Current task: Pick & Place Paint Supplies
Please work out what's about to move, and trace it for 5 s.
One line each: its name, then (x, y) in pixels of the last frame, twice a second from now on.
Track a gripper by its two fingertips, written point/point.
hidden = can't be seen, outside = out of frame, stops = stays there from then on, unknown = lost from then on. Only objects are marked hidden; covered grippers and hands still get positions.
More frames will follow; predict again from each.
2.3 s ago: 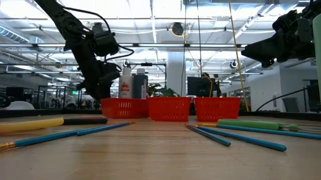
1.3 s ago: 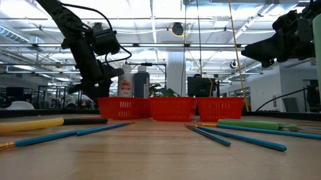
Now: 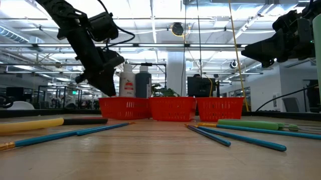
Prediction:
robot's left gripper: (111, 95)/(114, 95) (84, 94)/(87, 94) (94, 102)/(97, 102) (103, 100)/(106, 99) (110, 94)/(113, 93) (115, 46)/(115, 43) outside outside outside outside outside

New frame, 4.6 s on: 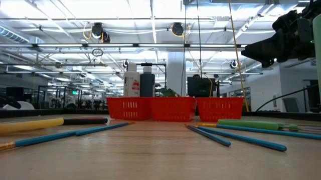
red paint bottle: hidden (4, 62) (87, 36) (119, 47) (120, 67) (119, 78) (118, 89) stops
robot's left gripper: outside outside outside (122, 24)/(123, 21) (123, 41)/(124, 39) (121, 54)/(122, 52) (117, 64)/(118, 63) (119, 65)/(120, 63) (121, 64)/(125, 60) (127, 52)/(131, 48) (121, 23)/(123, 15)

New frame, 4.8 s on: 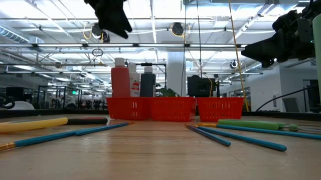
robot's left gripper: (128, 36)/(131, 30) (107, 8)/outside (95, 18)/(90, 6) (98, 24)/(94, 14) (105, 28)/(103, 17) (105, 28)/(103, 17) (105, 28)/(103, 17) (106, 25)/(104, 14) stops
robot's right gripper: (246, 52)/(243, 56) (246, 52)/(243, 56) (246, 52)/(243, 56) (246, 52)/(243, 56) (246, 52)/(243, 56) (246, 49)/(243, 53) (247, 29)/(243, 35) outside/(255, 5) outside/(285, 12) outside/(294, 60) outside/(318, 77)

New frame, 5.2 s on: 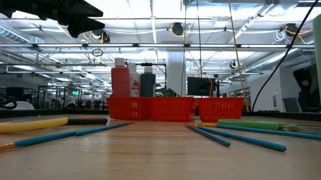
green paint bottle: (319, 65) (320, 64) (318, 50) (219, 12) (192, 51) (175, 76) (175, 80) (175, 80) (169, 78) (155, 73) (140, 68)
robot's left gripper: (106, 25)/(104, 14) (106, 25)/(104, 14) (106, 25)/(104, 13) (117, 19)/(116, 4) (151, 18)/(150, 1) (171, 38)/(173, 25) (176, 50)/(179, 39) (180, 44)/(182, 37) (174, 22)/(175, 15) (151, 7)/(153, 2) (141, 40)/(145, 38)
robot's right gripper: outside/(319, 87) outside outside/(308, 49) (200, 3)/(193, 20) (169, 68)/(171, 74) (164, 92)/(166, 95) (164, 93)/(166, 95) (164, 93)/(166, 96) (159, 83)/(163, 89) stops

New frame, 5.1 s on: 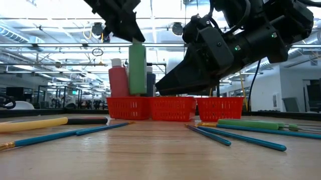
green paint bottle: (137, 66) (137, 81) (137, 88) stops
robot's left gripper: (141, 44)/(145, 42) (138, 57)/(142, 55) (139, 67)/(145, 66) (143, 63)/(151, 60) (141, 36)/(147, 30) (111, 15)/(114, 5) (94, 47)/(97, 39) (86, 69)/(89, 61) (87, 67)/(91, 60) stops
robot's right gripper: (159, 83)/(163, 89) (159, 83)/(163, 89) (159, 81)/(162, 88) (159, 82)/(163, 89) (159, 83)/(163, 89) (160, 59)/(160, 72) (216, 34)/(210, 48) outside outside outside outside

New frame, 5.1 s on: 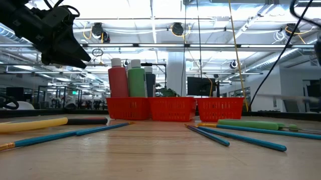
blue-handled scissors: (308, 99) (263, 70) (217, 41) (190, 25) (190, 28) (181, 33) (176, 56) (177, 76) (178, 83) (178, 86) (171, 99)
robot's left gripper: (87, 67)/(92, 60) (102, 49)/(105, 36) (134, 11)/outside outside (179, 7)/outside (184, 5)/(184, 4) (183, 37)/(183, 37) (186, 59)/(187, 58) (185, 63)/(186, 63) (184, 66)/(185, 65) (177, 68)/(182, 67)
robot's right gripper: outside (271, 32)/(271, 33) (201, 27)/(202, 28) (198, 44)/(198, 44) (199, 45)/(199, 45) (198, 43)/(201, 44) (208, 24)/(210, 25) (208, 30)/(210, 31) stops

